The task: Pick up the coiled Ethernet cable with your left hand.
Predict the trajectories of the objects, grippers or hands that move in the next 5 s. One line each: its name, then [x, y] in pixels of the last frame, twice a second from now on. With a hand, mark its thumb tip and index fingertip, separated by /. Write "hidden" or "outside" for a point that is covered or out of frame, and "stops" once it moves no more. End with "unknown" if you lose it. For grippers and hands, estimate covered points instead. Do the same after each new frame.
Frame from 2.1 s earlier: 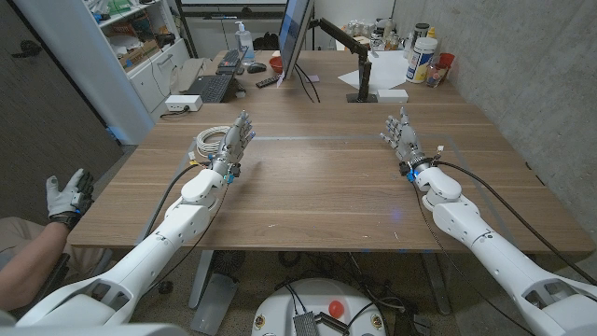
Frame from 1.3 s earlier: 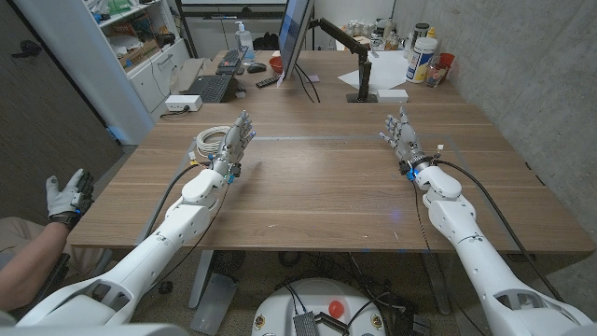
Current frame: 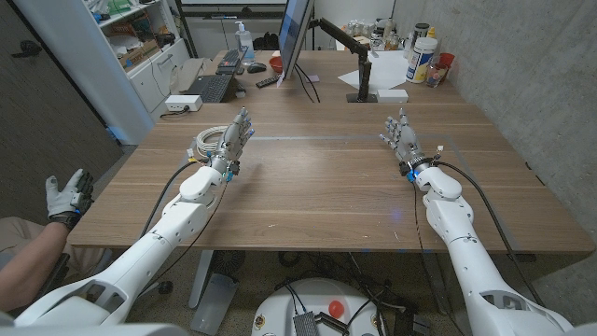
left robot hand: [243, 108]/[247, 114] [243, 107]/[246, 113] [242, 106]/[245, 111] [241, 104]/[244, 110] [240, 102]/[242, 108] [239, 101]/[239, 106] [240, 101]/[238, 104] [238, 100]/[236, 101] [236, 99]/[233, 98] [234, 98]/[229, 95] [237, 95]/[230, 91]

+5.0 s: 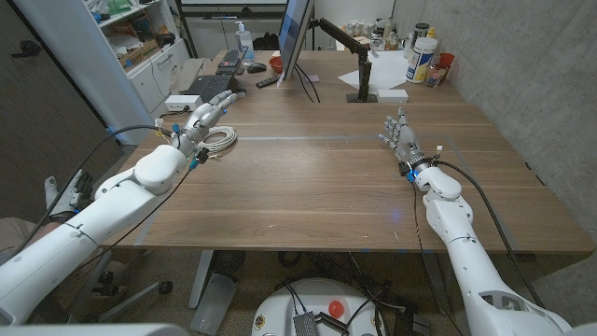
left robot hand: [237, 95]/[229, 91] [242, 95]/[232, 88] [246, 99]/[234, 83] [247, 104]/[234, 81] [246, 107]/[231, 81] [244, 110]/[227, 83] [240, 114]/[220, 90] [233, 118]/[214, 97] [223, 120]/[203, 101] [218, 122]/[199, 105] [214, 125]/[197, 107]

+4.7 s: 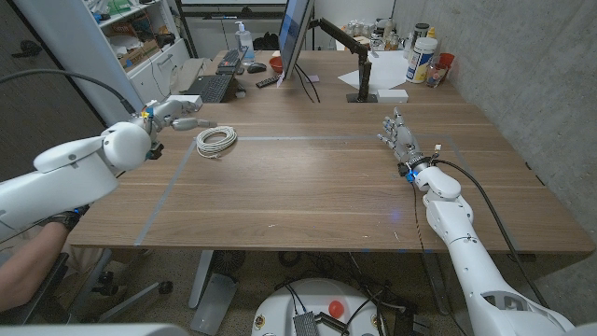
left robot hand: [216, 124]/[198, 106] [213, 125]/[196, 107] [214, 123]/[198, 106] [216, 122]/[199, 106] [216, 121]/[200, 106] [215, 122]/[201, 107] [213, 125]/[202, 110] [211, 128]/[202, 112] [212, 129]/[203, 113] stops

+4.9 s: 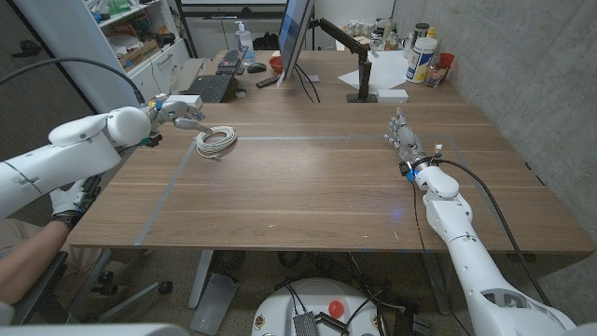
left robot hand: [213, 132]/[204, 117] [212, 132]/[204, 118] [211, 133]/[204, 119] [211, 133]/[204, 120] [210, 133]/[205, 122] [210, 134]/[206, 123] [211, 136]/[207, 125] [212, 136]/[209, 126] stops

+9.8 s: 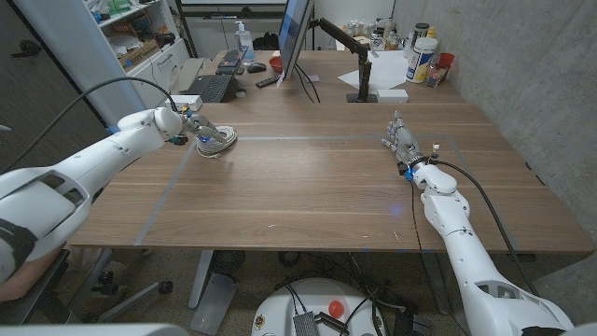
gloved human hand on the left: [1, 143]/[12, 129] [3, 143]/[14, 129] [5, 143]/[15, 129] [7, 144]/[17, 130] [7, 145]/[18, 130] [8, 146]/[19, 131] [9, 147]/[20, 132] stops

